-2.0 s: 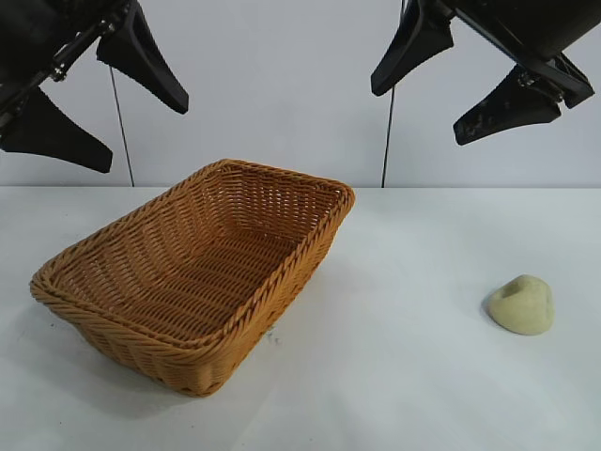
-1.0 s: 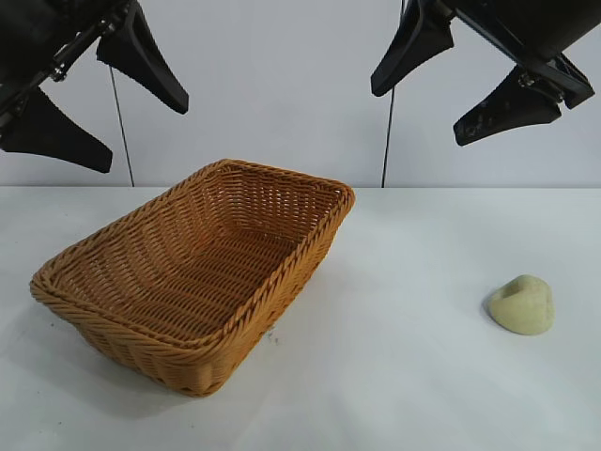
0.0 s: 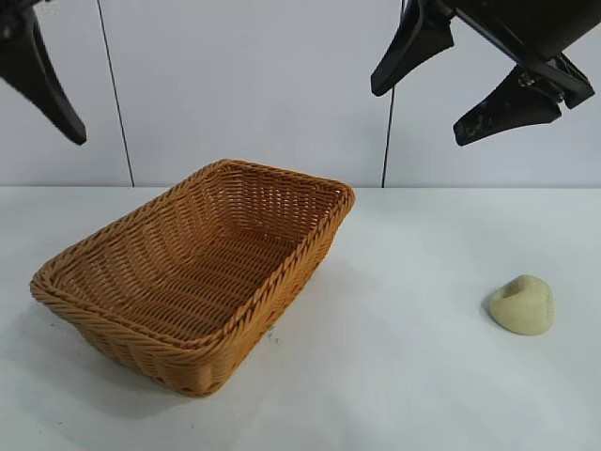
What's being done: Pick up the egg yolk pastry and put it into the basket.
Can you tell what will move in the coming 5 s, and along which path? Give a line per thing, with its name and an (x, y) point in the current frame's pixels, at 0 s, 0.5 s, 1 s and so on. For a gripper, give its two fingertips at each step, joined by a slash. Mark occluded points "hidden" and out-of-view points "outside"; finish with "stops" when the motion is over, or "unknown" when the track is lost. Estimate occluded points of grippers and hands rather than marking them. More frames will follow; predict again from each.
wicker basket: (194, 274) (194, 274) (194, 274) (194, 274) (207, 276) (235, 262) (269, 240) (279, 259) (288, 288) stops
left gripper: (82, 142)/(0, 197) (80, 184)/(1, 244) (120, 272)/(33, 349) (136, 310)/(57, 386) (108, 313)/(95, 349) (114, 275)/(103, 303) (135, 234)/(105, 225) (151, 246)/(121, 230) (163, 277)/(131, 262) (199, 271)/(113, 288) (182, 193)/(92, 220)

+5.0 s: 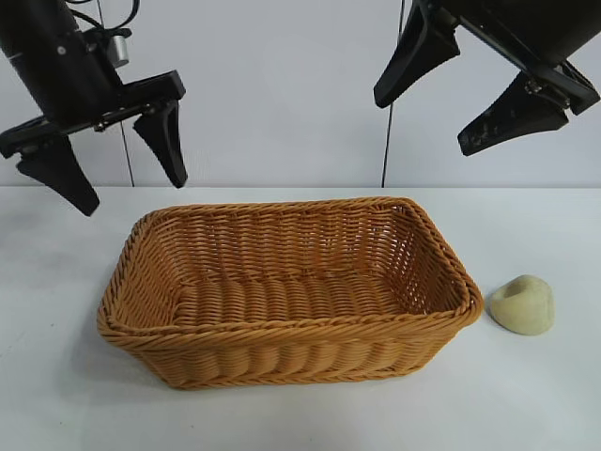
pale yellow egg yolk pastry: (522, 305) (522, 305) (522, 305) (522, 305) (522, 305) (522, 305) (522, 305) (522, 305) (522, 305) (526, 305) (533, 261)
left gripper: (180, 186)/(90, 214) (78, 165)/(3, 184) (1, 145)/(0, 164) outside outside outside outside outside outside outside outside
right gripper: (377, 104)/(463, 151) (377, 105)/(463, 152) (377, 105)/(463, 152) (378, 107)/(464, 154) (379, 108)/(464, 155) (379, 110)/(465, 157) (421, 135)/(513, 163) (519, 153)/(591, 167) (506, 257)/(596, 263) (513, 303)/(566, 306) (530, 268)/(559, 260)

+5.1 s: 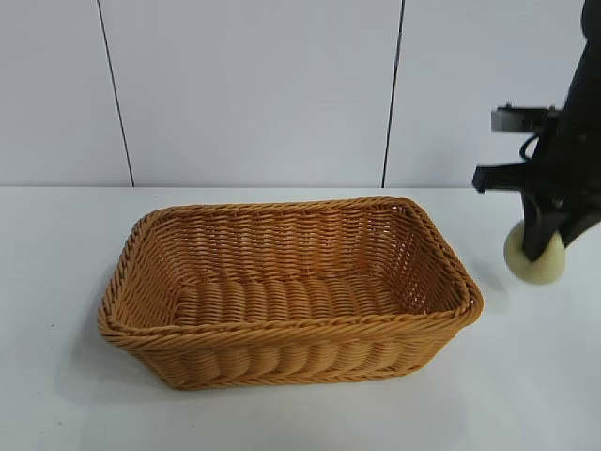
pale yellow egg yolk pastry: (534, 253) (497, 138) (374, 181) (288, 272) (281, 291) stops
right gripper: (532, 259)/(559, 250) (494, 147)/(521, 134) (371, 192)/(396, 177) (283, 283)/(315, 266) (265, 274)/(346, 256) (297, 161)/(381, 150) (394, 126)/(472, 121) (515, 115)/(587, 112) (599, 143)/(599, 143) outside outside

